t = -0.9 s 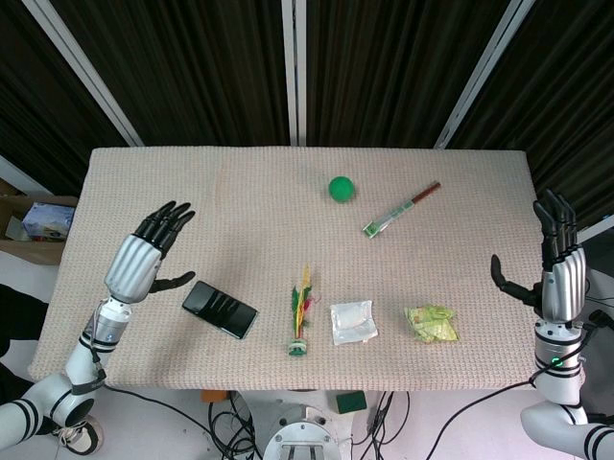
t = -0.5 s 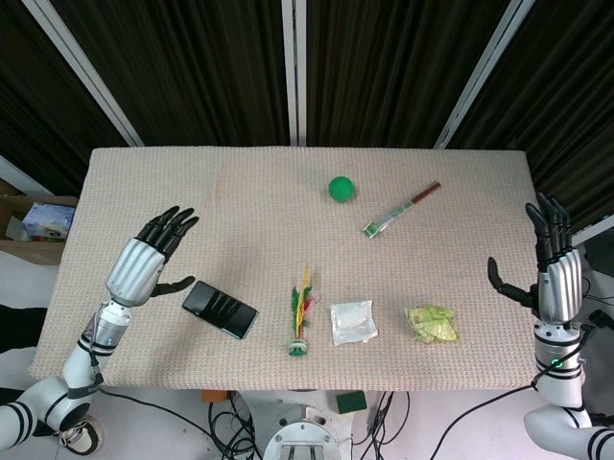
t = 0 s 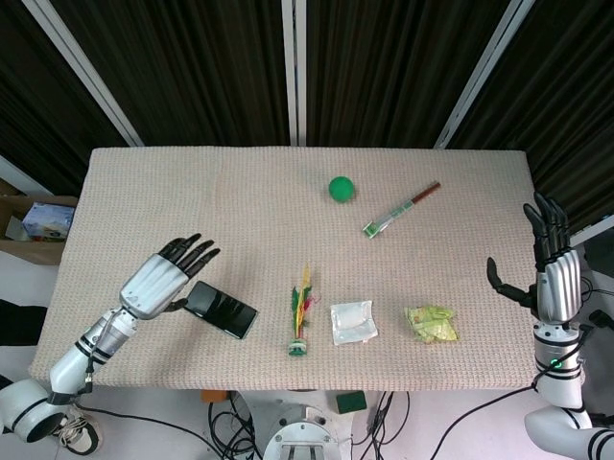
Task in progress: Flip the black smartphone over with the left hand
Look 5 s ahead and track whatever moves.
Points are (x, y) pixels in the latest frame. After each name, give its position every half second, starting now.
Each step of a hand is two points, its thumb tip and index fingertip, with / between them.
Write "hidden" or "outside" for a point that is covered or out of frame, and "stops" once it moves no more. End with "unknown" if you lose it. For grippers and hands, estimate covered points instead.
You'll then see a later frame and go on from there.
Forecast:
black smartphone with blue back: (220, 310) (220, 310) (220, 310) (220, 310) (220, 310) (223, 310) (231, 292) (235, 285) (244, 285) stops
left robot hand: (186, 302)/(219, 251) (200, 332)/(245, 288) (203, 332)/(237, 299) (205, 332)/(235, 299) (207, 330)/(237, 298) (213, 327)/(239, 298) (227, 303)/(241, 288) (233, 288)/(246, 276) (234, 280)/(249, 259) (175, 299)/(176, 253) (139, 310)/(131, 249)
right robot hand: (490, 259)/(525, 205) (486, 262)/(518, 209) (489, 262)/(520, 209) (492, 261)/(520, 209) (491, 261)/(519, 209) (492, 261)/(520, 210) (493, 261)/(520, 211) (495, 260)/(522, 209) (500, 266)/(526, 215) (513, 301)/(531, 253) (520, 322)/(534, 275)

